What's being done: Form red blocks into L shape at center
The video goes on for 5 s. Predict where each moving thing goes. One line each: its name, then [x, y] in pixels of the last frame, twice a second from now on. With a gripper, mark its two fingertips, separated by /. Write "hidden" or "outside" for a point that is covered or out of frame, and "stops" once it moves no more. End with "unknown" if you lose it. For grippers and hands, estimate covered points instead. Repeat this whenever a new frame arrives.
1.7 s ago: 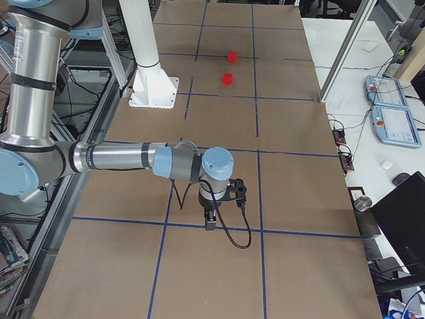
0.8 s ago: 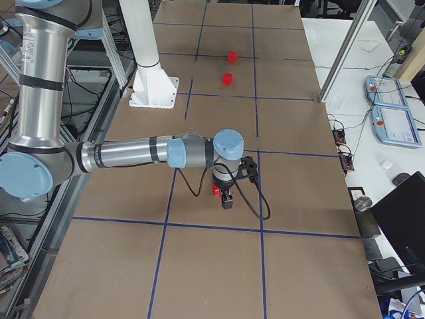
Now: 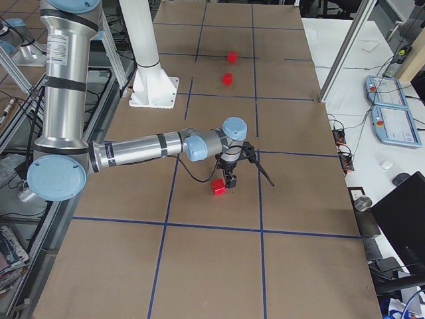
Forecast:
red block: [218, 187] [218, 187] [218, 188] [218, 188] [219, 189] [224, 167] [230, 133] [232, 106] [228, 97] [226, 95] [224, 93]
robot's right gripper: [219, 170]/[227, 187] [216, 173]/[222, 190] [211, 179]/[219, 195] [213, 182]/[221, 198] [213, 183]/[220, 198] [215, 178]/[219, 187] [226, 136]/[230, 145] [227, 102]/[228, 109] [221, 89]/[220, 95] stops

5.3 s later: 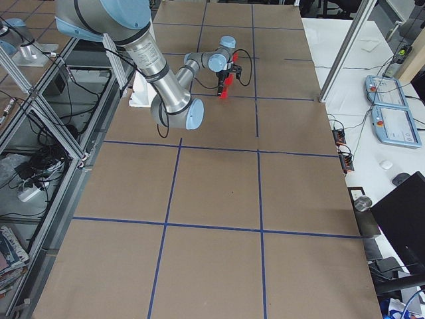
robot's left gripper: [227, 2]/[225, 7] [227, 2]/[225, 7] [228, 2]/[226, 7] [237, 1]/[235, 6] [244, 2]/[241, 7] [244, 16]/[240, 20] [239, 40]/[235, 45] [232, 62]/[230, 69] [229, 72]/[227, 79] [228, 77]/[226, 85] [228, 80]/[227, 86]
robot's right gripper: [219, 90]/[218, 97] [227, 79]/[226, 89] [249, 83]/[250, 95] [268, 117]/[273, 131] [256, 162]/[266, 178] [223, 193]/[229, 215] [214, 199]/[218, 221] stops

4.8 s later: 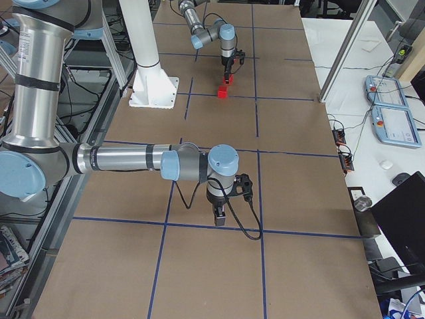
red block: [228, 79] [231, 82] [235, 84] [235, 87] [233, 90] [231, 92] stops
robot's left gripper: [228, 78]/[226, 86] [229, 81]/[228, 86] [235, 83]/[235, 88] [236, 91]/[236, 97] [232, 94]/[232, 100] stops

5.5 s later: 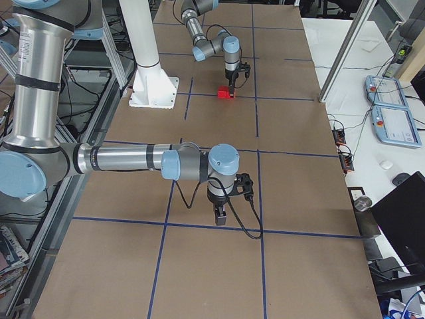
robot's left gripper: [232, 92]/[231, 99] [235, 85]/[234, 94] [239, 78]/[238, 87] [245, 57]/[244, 63] [243, 45]/[240, 51] [242, 46]/[238, 52] [236, 53]/[232, 60] [236, 54]/[232, 61] [235, 57]/[231, 63] [233, 60]/[231, 65] [237, 58]/[236, 63]

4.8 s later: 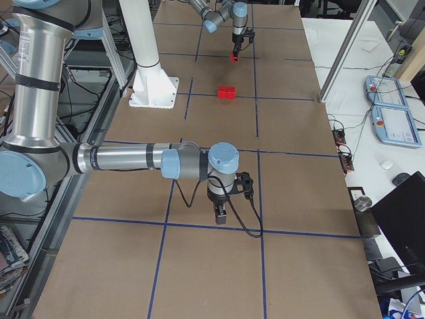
red block: [234, 57] [234, 62] [234, 68] [233, 74] [232, 81] [231, 87] stops
robot's left gripper: [236, 60]/[234, 64] [236, 56]/[239, 61] [229, 64]/[237, 66] [228, 78]/[237, 78] [226, 87]/[235, 87] [225, 90]/[234, 90] [225, 90]/[234, 90] [225, 90]/[234, 90] [224, 89]/[235, 89] [223, 82]/[237, 83] [226, 65]/[239, 68]

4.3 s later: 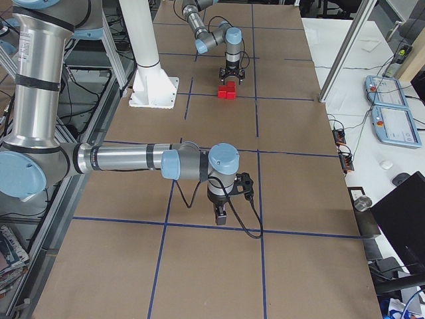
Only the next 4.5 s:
robot's left gripper: [223, 86]/[237, 86] [224, 70]/[238, 73] [230, 54]/[241, 59] [232, 34]/[236, 41] [242, 14]/[240, 20] [240, 0]/[238, 6] outside/[233, 4] stops

